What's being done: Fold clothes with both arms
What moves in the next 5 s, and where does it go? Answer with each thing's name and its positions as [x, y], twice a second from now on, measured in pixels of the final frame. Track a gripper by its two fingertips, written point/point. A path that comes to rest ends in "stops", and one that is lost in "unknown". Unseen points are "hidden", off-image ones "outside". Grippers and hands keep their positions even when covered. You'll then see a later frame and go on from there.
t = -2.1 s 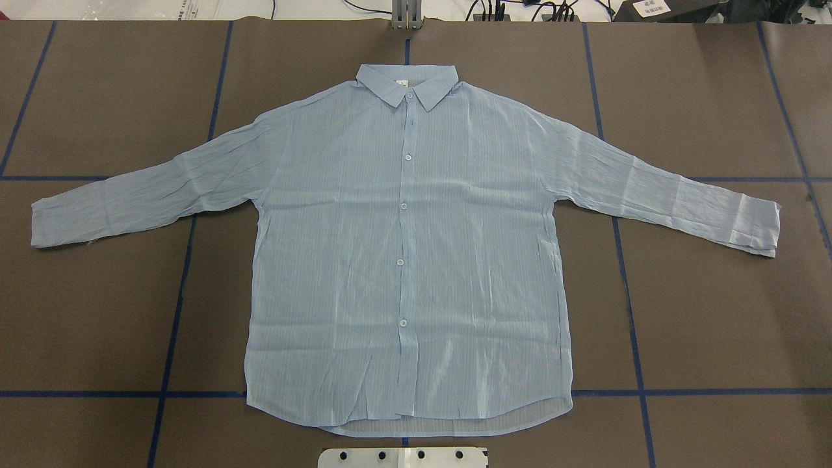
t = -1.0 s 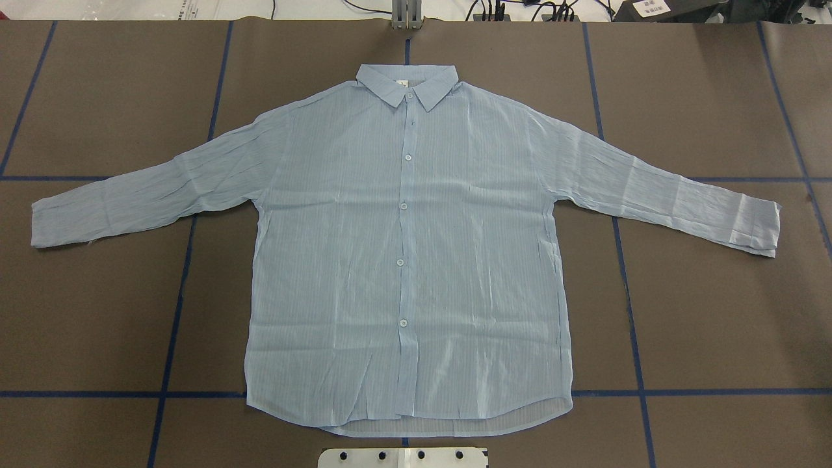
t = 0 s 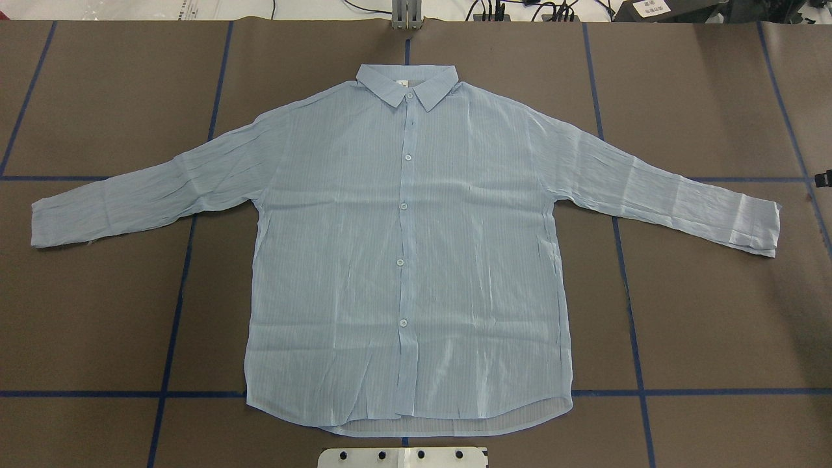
light blue shirt: [407, 248] [407, 248] [407, 248] [407, 248] [407, 248] [406, 248] [404, 248] [392, 248] [383, 250] stops
robot's right gripper: [820, 182]/outside [773, 205]/[813, 204] [758, 223]/[791, 223] [760, 235]/[787, 234] [760, 236]/[775, 235] [762, 226]/[762, 225] [711, 159]/[712, 159] [572, 103]/[572, 103] [430, 112]/[430, 112] [348, 166]/[349, 165] [316, 186]/[350, 179]

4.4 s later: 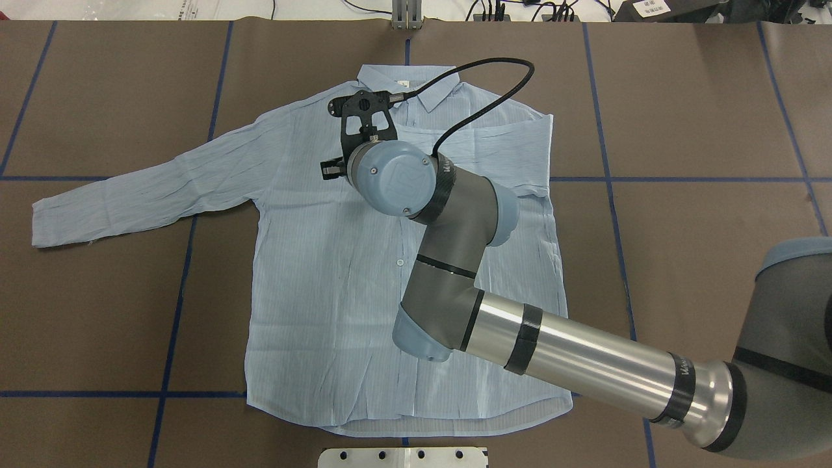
robot's left gripper: outside outside outside outside outside/[28, 177] outside/[26, 213] [19, 228]/[44, 233] [29, 235]/[54, 240] [34, 237]/[53, 241] [41, 241]/[41, 241] [65, 208]/[65, 208]
robot's right gripper: [356, 158]/[356, 158] [320, 186]/[347, 181] [352, 143]/[402, 140] [477, 85]/[528, 87] [623, 81]/[673, 80] [697, 89]/[748, 86] [709, 97]/[760, 93] stops

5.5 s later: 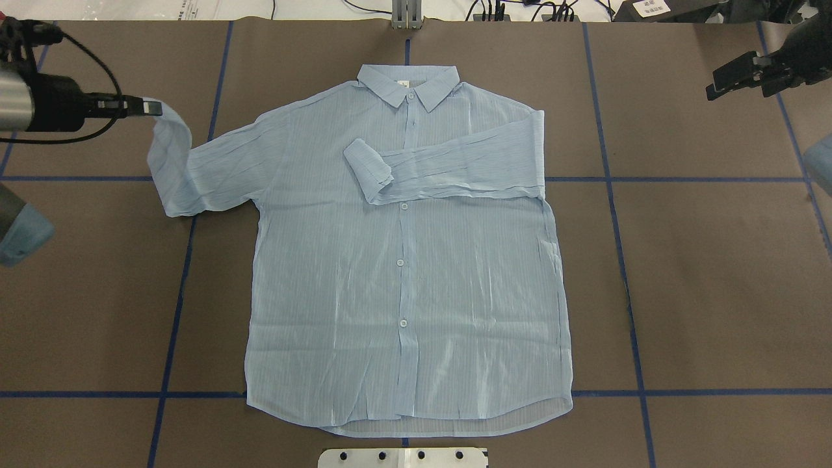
robot's left gripper: [167, 106]/[167, 106] [330, 89]/[330, 89] [433, 146]/[433, 146] [457, 193]/[481, 191] [432, 203]/[478, 206] [337, 193]/[382, 205] [249, 233]/[295, 245] [225, 322]/[274, 328] [232, 376]/[273, 379] [240, 388]/[269, 391] [261, 389]/[263, 389]
robot's right gripper: [709, 95]/[761, 92] [708, 95]/[760, 91] [707, 93]/[759, 90] [706, 94]/[758, 91] [680, 100]/[732, 101] [605, 150]/[659, 157] [578, 258]/[633, 267] [555, 322]/[610, 331] [553, 329]/[607, 338] [552, 331]/[607, 340] [554, 336]/[608, 345]

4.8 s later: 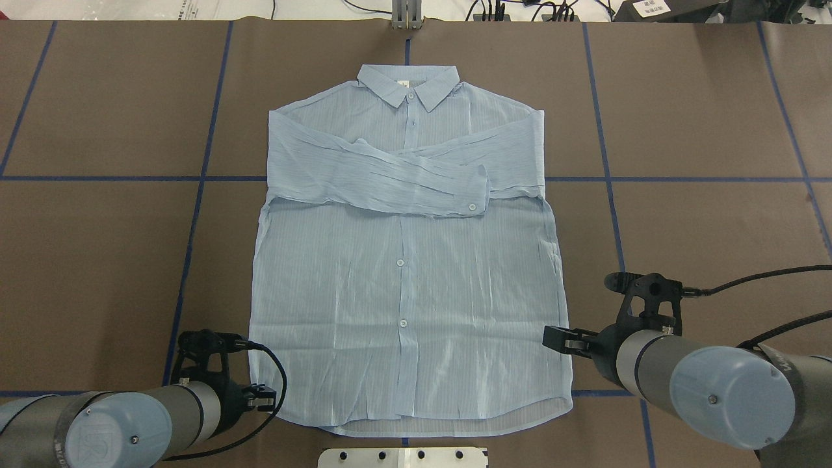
light blue shirt: [408, 257] [408, 257] [408, 257] [408, 257] [408, 257] [408, 258] [413, 280] [419, 302] [419, 295] [416, 263] [413, 231]
robot's left gripper: [255, 389]/[266, 390] [265, 389]/[265, 389] [267, 381]/[267, 381] [267, 373]/[267, 373] [267, 370]/[267, 370] [267, 370]/[267, 370] [269, 371]/[269, 371] [258, 399]/[258, 399] [214, 445]/[214, 445] [271, 295]/[271, 295] [256, 165]/[256, 165]
robot's right gripper: [553, 333]/[607, 342] [553, 347]/[608, 357] [553, 372]/[605, 383] [558, 389]/[594, 397] [557, 396]/[589, 402] [554, 399]/[570, 402] [569, 397]/[569, 397] [605, 421]/[606, 421] [628, 420]/[628, 420] [598, 302]/[599, 302] [569, 179]/[570, 179]

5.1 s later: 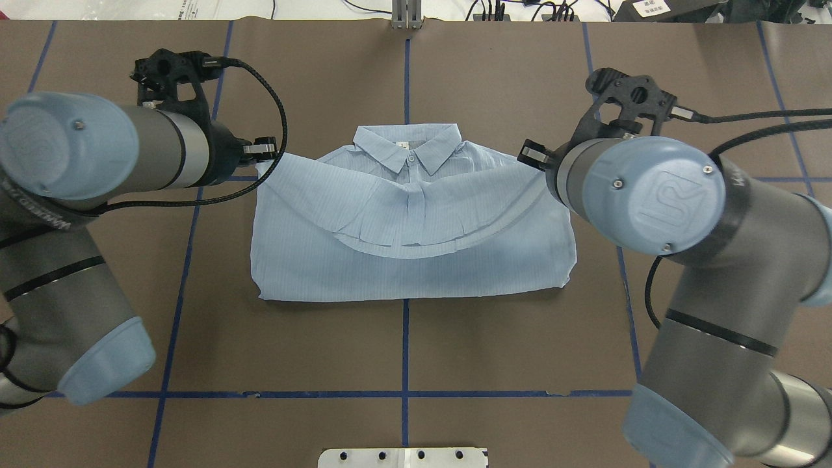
light blue shirt: [412, 224] [412, 224] [412, 224] [412, 224] [412, 224] [412, 224] [405, 226] [380, 227] [339, 209] [300, 167] [283, 151]
robot's left gripper: [262, 154]/[262, 154] [283, 147]/[283, 147] [282, 152]/[282, 152] [263, 157]/[292, 160] [240, 211]/[283, 216] [256, 266]/[297, 269] [280, 278]/[286, 279] [233, 261]/[234, 261] [191, 136]/[192, 136] [217, 39]/[218, 39] [192, 5]/[214, 10]
robot's right gripper: [553, 165]/[554, 165] [539, 150]/[540, 150] [543, 153]/[543, 153] [536, 141]/[565, 149] [539, 140]/[588, 152] [539, 140]/[588, 151] [538, 140]/[587, 152] [536, 140]/[585, 152] [527, 143]/[576, 154] [520, 144]/[569, 156] [476, 135]/[523, 151]

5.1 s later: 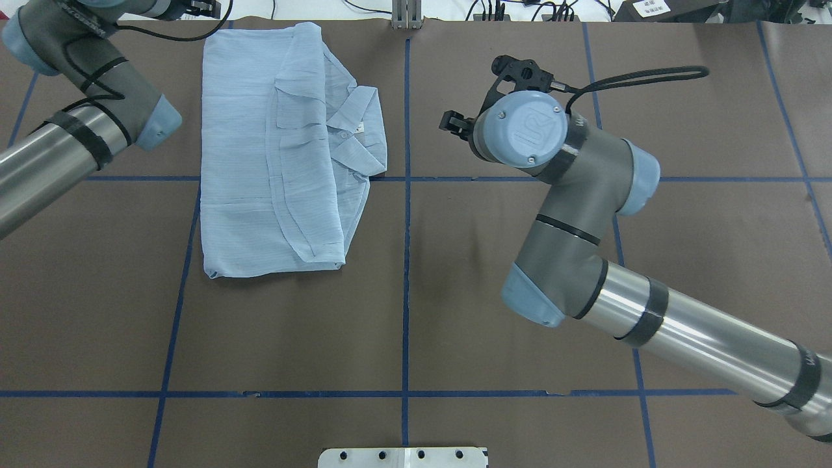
light blue shirt: [283, 152] [283, 152] [283, 152] [283, 152] [283, 152] [283, 152] [283, 152] [309, 167] [350, 192] [373, 204] [376, 205]
robot's left gripper: [181, 5]/[211, 13] [152, 20]/[199, 32] [148, 30]/[195, 42] [146, 33]/[193, 45] [146, 34]/[192, 46] [143, 36]/[189, 48] [138, 39]/[185, 51] [135, 41]/[182, 52] [133, 44]/[180, 55] [135, 45]/[182, 56] [142, 49]/[188, 61]
robot's right gripper: [456, 130]/[502, 149] [391, 138]/[426, 165] [373, 150]/[401, 174] [371, 153]/[395, 174] [371, 159]/[391, 176] [369, 160]/[387, 175] [369, 164]/[379, 173] [380, 179]/[381, 179] [447, 209]/[448, 209] [475, 224]/[483, 227] [426, 201]/[465, 206]

